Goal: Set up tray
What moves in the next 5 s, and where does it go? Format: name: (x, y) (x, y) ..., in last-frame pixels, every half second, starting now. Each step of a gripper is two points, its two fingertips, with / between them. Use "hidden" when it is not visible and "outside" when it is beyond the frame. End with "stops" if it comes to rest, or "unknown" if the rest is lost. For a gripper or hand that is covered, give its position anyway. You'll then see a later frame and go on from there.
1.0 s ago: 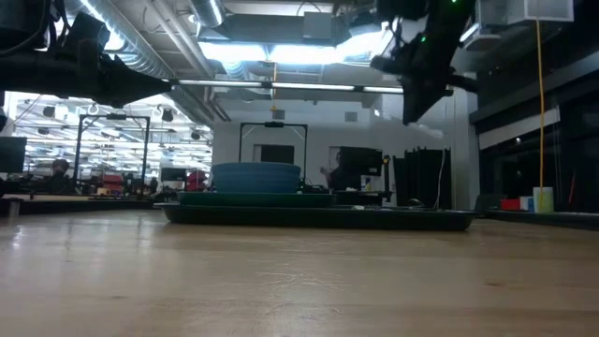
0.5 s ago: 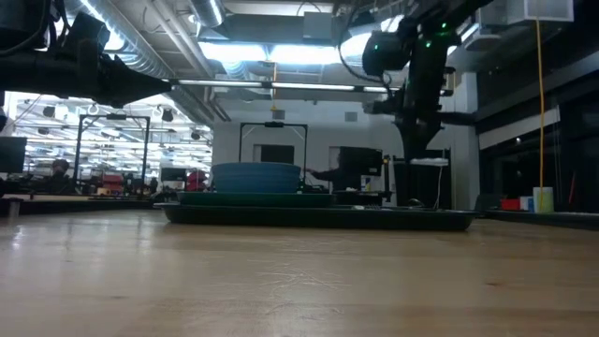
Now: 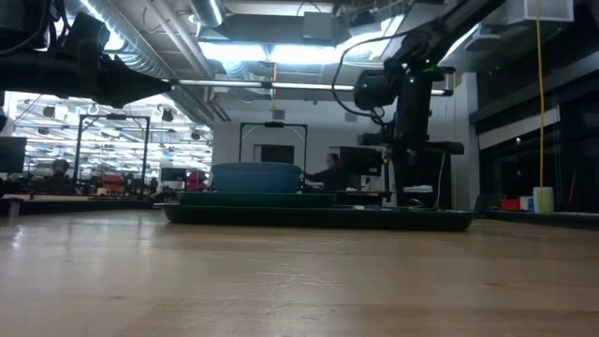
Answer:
white plastic utensil: (415, 189) (417, 200) (417, 202) (417, 204) (418, 206) stops
robot's right gripper: (402, 190)/(403, 190) (405, 200)/(407, 200) (407, 205)/(408, 205) (406, 205)/(408, 205) (405, 207)/(407, 207) (405, 207)/(409, 207) (402, 207)/(412, 207) (399, 165)/(408, 167) (403, 156)/(403, 156) (412, 119)/(412, 119) (441, 120)/(440, 120)

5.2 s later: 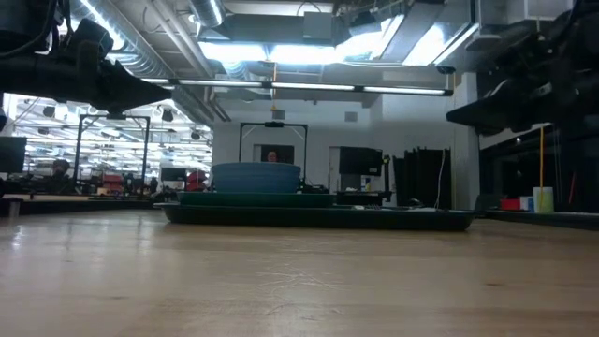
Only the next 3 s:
robot's right gripper: (447, 116)/(447, 116) (447, 115)/(447, 115) (447, 115)/(447, 115) (506, 68)/(505, 69) (543, 45)/(541, 46) stops

